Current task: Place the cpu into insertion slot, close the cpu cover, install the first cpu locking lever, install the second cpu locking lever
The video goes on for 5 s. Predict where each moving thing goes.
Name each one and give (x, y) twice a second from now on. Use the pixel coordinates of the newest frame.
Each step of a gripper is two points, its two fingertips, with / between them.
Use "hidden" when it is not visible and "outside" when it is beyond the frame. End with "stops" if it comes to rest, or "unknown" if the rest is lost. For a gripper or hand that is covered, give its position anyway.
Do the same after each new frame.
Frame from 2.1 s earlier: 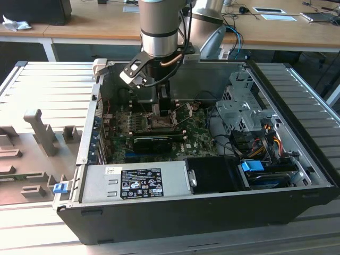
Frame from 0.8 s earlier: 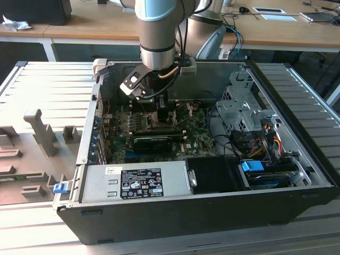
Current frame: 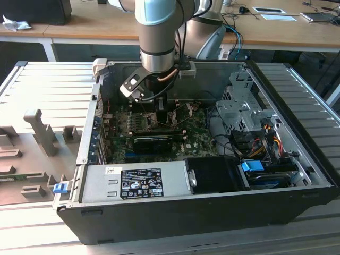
gripper: (164, 132)/(162, 121) (164, 133)/(163, 122) (164, 133)/(163, 122) (164, 133)/(163, 120) (164, 126)/(163, 123) (163, 123)/(163, 123) (164, 123)/(164, 123) (170, 121)/(170, 120) (172, 114)/(172, 114) (179, 111)/(179, 111) (189, 111)/(189, 111)

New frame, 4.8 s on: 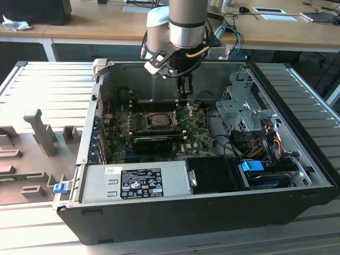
metal CPU cover frame: (182, 114) (182, 114) (182, 114) (182, 114) (180, 113) (172, 115) (161, 120) stops
gripper: (185, 111)/(185, 111) (194, 111)/(194, 111) (201, 112)/(201, 112) (201, 115)/(201, 114) (194, 115)/(194, 115) (181, 116)/(181, 116) (170, 118)/(170, 118) (167, 120)/(167, 120) (165, 121)/(165, 121) (164, 118)/(164, 118) (165, 106)/(164, 106)

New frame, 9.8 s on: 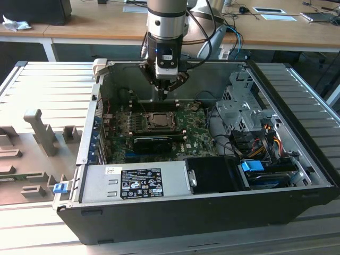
gripper: (163, 106)/(163, 106) (163, 106)/(163, 106) (163, 106)/(163, 106) (163, 106)/(163, 106) (163, 106)/(162, 106) (162, 106)/(162, 106) (162, 106)/(161, 106) (157, 106)/(157, 106) (156, 106)/(156, 106) (155, 107)/(155, 107) (150, 107)/(150, 107)

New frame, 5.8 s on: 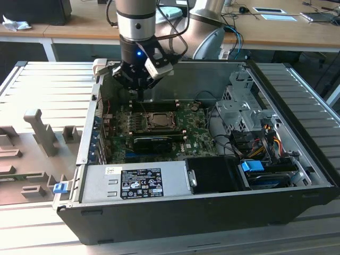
thin metal CPU locking lever: (142, 105) (142, 105) (142, 105) (142, 105) (142, 105) (151, 106) (158, 108) stops
gripper: (140, 108)/(140, 108) (135, 110)/(135, 110) (134, 110)/(134, 110) (134, 108)/(134, 108) (134, 107)/(134, 107) (140, 106)/(140, 106) (155, 105)/(155, 105) (155, 107)/(155, 107) (158, 109)/(157, 109) (160, 110)/(159, 110) (161, 111)/(161, 111)

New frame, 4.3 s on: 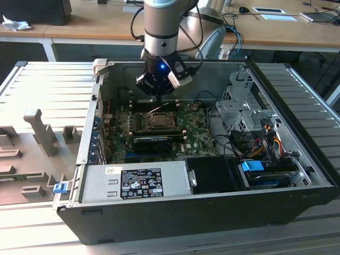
gripper: (159, 109)/(159, 109) (161, 110)/(160, 110) (163, 111)/(162, 111) (165, 113)/(164, 113) (165, 115)/(165, 115) (166, 116)/(165, 116) (166, 117)/(165, 117) (166, 117)/(165, 117) (166, 115)/(165, 115) (166, 111)/(166, 111) (166, 112)/(166, 112)

